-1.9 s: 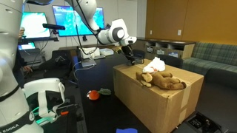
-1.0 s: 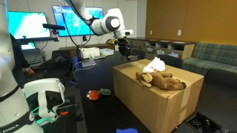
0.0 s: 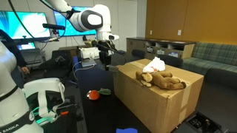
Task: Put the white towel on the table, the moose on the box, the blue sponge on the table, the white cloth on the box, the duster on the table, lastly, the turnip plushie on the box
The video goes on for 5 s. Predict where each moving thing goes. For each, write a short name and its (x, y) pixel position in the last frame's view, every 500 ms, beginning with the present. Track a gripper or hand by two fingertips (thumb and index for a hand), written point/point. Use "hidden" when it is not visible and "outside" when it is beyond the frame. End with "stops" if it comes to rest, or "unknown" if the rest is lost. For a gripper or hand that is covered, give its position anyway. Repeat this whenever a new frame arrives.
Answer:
grey block duster: (110, 68) (103, 81) (97, 92) (96, 97) (100, 101) (105, 106) stops
human hand on the right: (26, 73)/(29, 73) (23, 72)/(27, 72) (22, 71)/(25, 72) (22, 71)/(26, 71) (22, 71)/(25, 71) (21, 72)/(24, 72) (22, 71)/(25, 71) (23, 71)/(26, 71) stops
gripper: (107, 70)/(104, 68) (98, 86)/(95, 83) (95, 95)/(93, 92) (93, 100)/(92, 97) (98, 102)/(97, 100) (104, 105)/(102, 102) (102, 101)/(100, 96) (96, 93)/(95, 88) (89, 92)/(87, 87) (91, 92)/(89, 86) (92, 95)/(90, 90)

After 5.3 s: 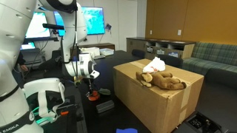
red turnip plushie with green leaves: (97, 95) (96, 93) (95, 91) (95, 79) (103, 68) (120, 55) (132, 50) (129, 58) (130, 61) (135, 62) (137, 63)
human hand on the left: outside outside outside outside outside (5, 13)/(8, 15) (13, 21)/(18, 23) (19, 27)/(23, 29) (18, 27)/(22, 29) (17, 28)/(21, 30) outside
human hand on the right: (24, 71)/(28, 70) (25, 71)/(29, 71) (27, 72)/(31, 71) (29, 72)/(33, 71) (30, 73)/(33, 72) outside (27, 72)/(31, 72) stops
gripper: (92, 96)/(90, 92) (91, 95)/(91, 94) (89, 91)/(89, 90) (88, 78)/(88, 77) (97, 67)/(97, 66) (115, 54)/(114, 54) (127, 50)/(126, 49) (122, 60)/(121, 60) (124, 62)/(124, 61) (131, 62)/(130, 62) (132, 64)/(131, 63)

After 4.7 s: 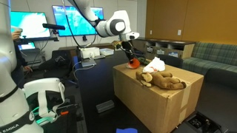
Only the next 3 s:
gripper: (132, 64)/(131, 63) (132, 64)/(131, 62) (133, 59)/(128, 56) (125, 49)/(119, 46) (111, 45)/(107, 42) (105, 50)/(101, 46) (109, 58)/(105, 54)

